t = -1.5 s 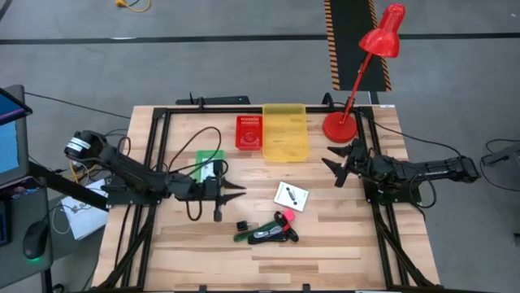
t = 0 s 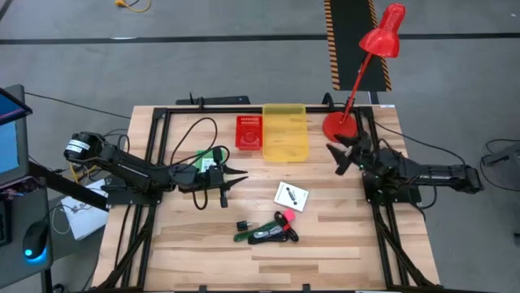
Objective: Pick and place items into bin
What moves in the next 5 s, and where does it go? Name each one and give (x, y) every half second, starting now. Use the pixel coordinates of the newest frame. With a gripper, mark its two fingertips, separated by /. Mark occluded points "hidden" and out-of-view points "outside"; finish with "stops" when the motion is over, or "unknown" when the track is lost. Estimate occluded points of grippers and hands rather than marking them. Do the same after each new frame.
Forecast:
robot's right gripper: (326, 145)/(333, 135) (318, 170)/(321, 156) (315, 189)/(314, 175) (312, 202)/(309, 189) (309, 209)/(305, 197) (304, 212)/(300, 201) (306, 211)/(302, 200) (305, 210)/(300, 199) (305, 210)/(301, 198) (305, 210)/(302, 201) (304, 205)/(304, 204)

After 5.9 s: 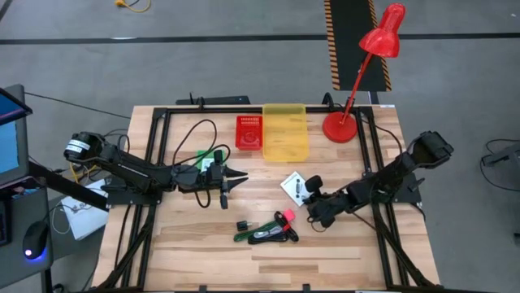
small white box: (297, 189) (291, 189) (283, 193) (275, 194) (268, 193) (261, 191) (256, 186) (254, 179) (254, 176) stops
robot's right gripper: (303, 202)/(303, 202) (297, 202)/(297, 202) (291, 207)/(291, 207) (287, 209)/(287, 209) (281, 210)/(281, 210) (271, 204)/(271, 204) (267, 197)/(267, 197) (263, 189)/(263, 189) stops

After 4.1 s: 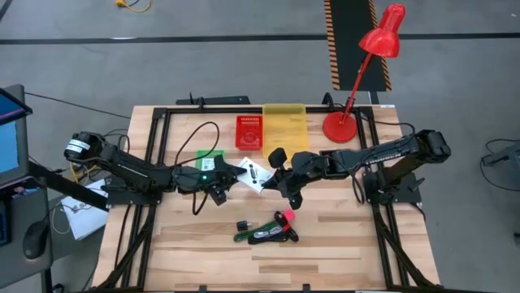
small white box: (253, 176) (253, 175) (253, 174) (243, 157) (232, 158) (221, 162) (216, 163) (214, 163) stops
robot's left gripper: (248, 171)/(247, 176) (247, 173)/(247, 174) (247, 172)/(247, 173) (239, 156)/(239, 157) (228, 162)/(228, 163) (216, 168)/(217, 169) (214, 167)/(216, 168) (208, 168)/(209, 168) stops
robot's right gripper: (263, 186)/(263, 186) (263, 187)/(263, 186) (263, 191)/(261, 186) (270, 180)/(268, 172) (278, 178)/(277, 171) (280, 178)/(279, 172) (285, 178)/(284, 172) stops

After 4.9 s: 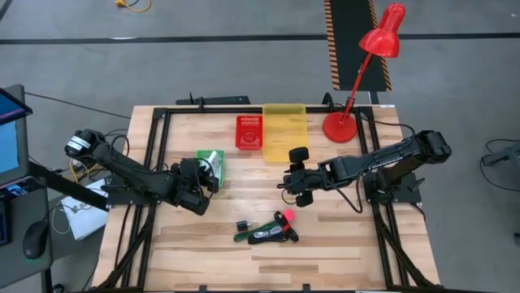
robot's left gripper: (207, 167)/(212, 169) (207, 167)/(212, 169) (212, 164)/(216, 169) (237, 197)/(237, 203) (233, 191)/(232, 197) (219, 190)/(218, 197) stops
robot's right gripper: (286, 178)/(285, 172) (286, 178)/(285, 172) (291, 188)/(289, 182) (295, 199)/(294, 193) (293, 196)/(296, 190) (291, 192)/(295, 187) (291, 206)/(295, 201) (285, 214)/(291, 207) (285, 215)/(293, 206) (285, 216)/(292, 208) (283, 221)/(291, 212)

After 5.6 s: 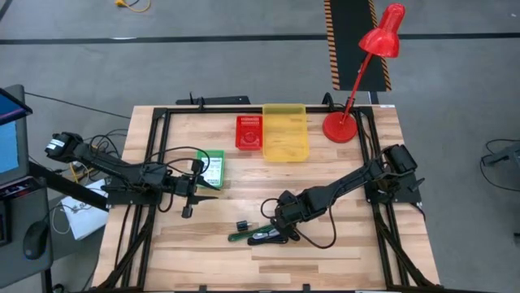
robot's right gripper: (286, 221)/(293, 213) (287, 217)/(291, 212) (272, 195)/(276, 190) (250, 152)/(254, 146) (248, 127)/(252, 122) (248, 129)/(252, 124) (248, 128)/(252, 123) (250, 131)/(255, 127) (249, 135)/(254, 130) (249, 139)/(253, 132) (253, 135)/(257, 129)

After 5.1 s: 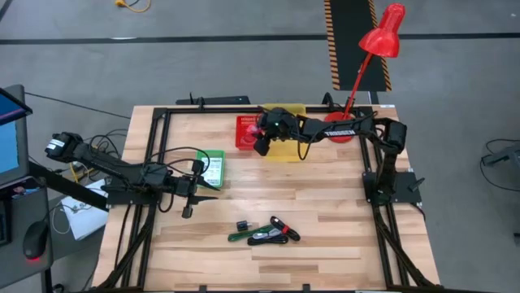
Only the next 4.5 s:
pink charger plug: (253, 130) (250, 134) (247, 138) stops
robot's left gripper: (220, 192)/(219, 198) (220, 192)/(219, 198) (220, 192)/(219, 198) (221, 189)/(220, 195) (230, 196)/(229, 201) (243, 204)/(242, 210) (246, 209)/(246, 214) (240, 216)/(240, 223) stops
robot's right gripper: (252, 134)/(256, 128) (250, 134)/(254, 127) (250, 134)/(254, 126) (255, 148)/(258, 140) (278, 171)/(281, 163) (286, 175)/(288, 168) (293, 177)/(294, 171) (297, 177)/(298, 171) (309, 170)/(309, 164) (302, 167)/(304, 160)

